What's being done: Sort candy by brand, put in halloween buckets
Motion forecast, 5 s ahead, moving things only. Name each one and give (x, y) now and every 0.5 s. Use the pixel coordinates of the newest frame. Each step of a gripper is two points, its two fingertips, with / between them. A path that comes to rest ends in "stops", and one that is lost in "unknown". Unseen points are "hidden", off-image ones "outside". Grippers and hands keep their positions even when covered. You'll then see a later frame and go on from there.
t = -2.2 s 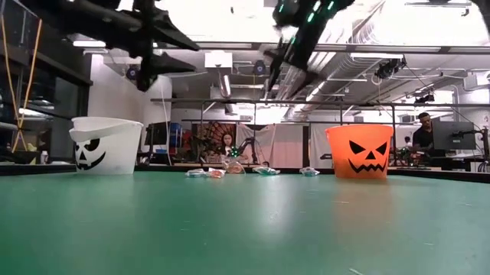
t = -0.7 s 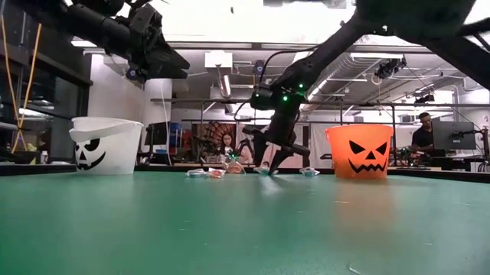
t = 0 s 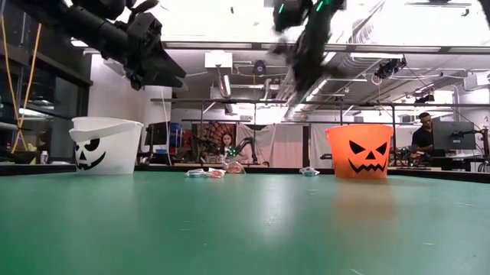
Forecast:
green wrapped candy: (292, 109) (391, 1) hidden hidden hidden hidden hidden hidden hidden hidden hidden
robot's left gripper: (182, 85)/(185, 77) (187, 77)/(192, 63) (204, 57)/(208, 39) (201, 30)/(195, 5) (72, 19)/outside outside outside outside (230, 26)/(230, 26) (449, 5)/(449, 5) outside
robot's right gripper: (296, 100)/(296, 100) outside outside outside outside outside outside outside outside outside outside

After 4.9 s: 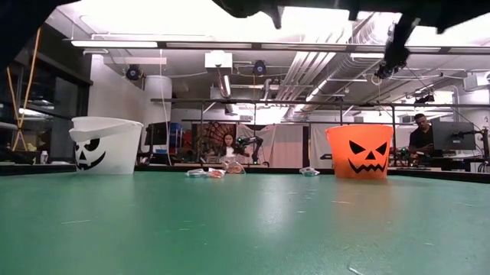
orange jack-o'-lantern bucket: (360, 151) (360, 151) (360, 151) (360, 151) (360, 151) (360, 151) (362, 151) (364, 151) (374, 151) (380, 150) (381, 150)
robot's left gripper: outside outside (430, 31)/outside (230, 112)/(231, 86) (176, 88)/(179, 69) (180, 59)/(181, 46) (180, 69)/(183, 58) stops
robot's right gripper: outside outside outside outside (266, 22)/(286, 39) (275, 121)/(295, 126) (260, 146)/(279, 152) (273, 155)/(292, 160) (290, 163)/(311, 165) (294, 164)/(314, 164) (295, 167)/(313, 168)

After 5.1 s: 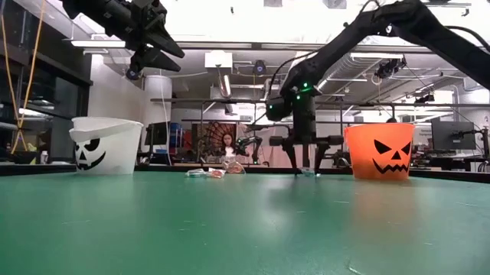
green wrapped candy: (309, 172) (300, 154) (338, 87) (381, 27) hidden hidden hidden hidden hidden hidden (155, 35)
robot's left gripper: (179, 70)/(183, 58) (179, 71)/(183, 59) (179, 71)/(182, 61) (180, 70)/(184, 61) (179, 72)/(183, 62) (180, 70)/(184, 60) (145, 49)/(140, 18) outside outside outside (156, 68)/(156, 68)
robot's right gripper: (296, 173)/(314, 173) (296, 174)/(303, 174) (301, 99)/(301, 99) outside outside outside outside (447, 15)/(444, 35) (435, 14)/(438, 34) (428, 15)/(435, 34) outside

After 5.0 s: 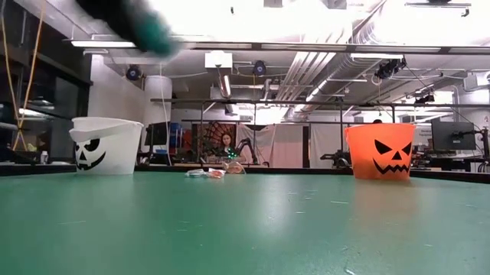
red-orange wrapped candy: (217, 173) (217, 173) (217, 173) (217, 173) (217, 173) (217, 173) (217, 173) (217, 173) (217, 173) (217, 173) (234, 169)
robot's left gripper: (156, 68)/(156, 68) outside outside outside outside outside (334, 109)/(341, 100) (183, 112)/(188, 103) (162, 72)/(168, 62) (159, 69)/(165, 61) (161, 74)/(167, 67)
robot's right gripper: outside outside outside outside outside outside outside (322, 6)/(340, 21) (215, 94)/(233, 109) (207, 164)/(228, 176) (229, 182)/(231, 183)

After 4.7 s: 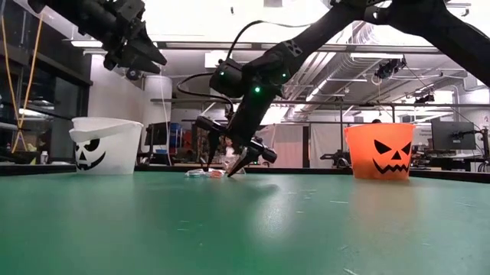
red-orange wrapped candy: (217, 173) (246, 167) (309, 99) hidden hidden hidden hidden hidden hidden hidden hidden
teal wrapped candy: (196, 173) (196, 173) (196, 173) (196, 173) (196, 173) (196, 173) (196, 173) (196, 173) (196, 173) (197, 173) (208, 159)
robot's left gripper: (160, 72)/(166, 64) (160, 74)/(166, 68) (177, 56)/(184, 48) (214, 50)/(219, 39) (229, 45)/(234, 35) (227, 47)/(232, 38) (189, 5)/outside (179, 9)/outside (179, 9)/outside (179, 12)/(183, 3) (179, 12)/(183, 4)
robot's right gripper: (211, 173)/(231, 182) (246, 163)/(246, 163) (300, 90)/(300, 90) (420, 34)/(420, 34) outside outside (303, 69)/(316, 94) (204, 132)/(219, 153) (192, 149)/(211, 164) (189, 165)/(208, 178) (211, 168)/(211, 168)

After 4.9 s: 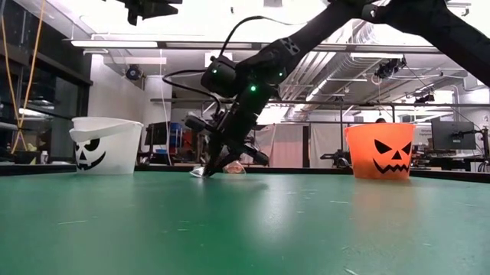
teal wrapped candy: (199, 173) (242, 102) hidden hidden hidden hidden hidden hidden hidden hidden hidden
orange candy in clear wrapper: (234, 167) (234, 167) (234, 167) (234, 167) (234, 167) (234, 167) (234, 167) (234, 167) (255, 139) (276, 110) (321, 93)
robot's left gripper: (179, 12)/(183, 4) (175, 16)/(181, 9) (202, 24)/(207, 16) (211, 26)/(216, 17) (209, 29)/(214, 21) (192, 2)/outside outside (179, 6)/outside (178, 8)/outside (178, 21)/(183, 11) (181, 20)/(184, 8)
robot's right gripper: (207, 175)/(208, 176) (249, 99)/(249, 99) (386, 36)/(386, 36) outside outside (277, 50)/(292, 70) (226, 115)/(239, 127) (224, 156)/(238, 160) (226, 164)/(228, 164) (257, 110)/(257, 110) (315, 83)/(315, 83)

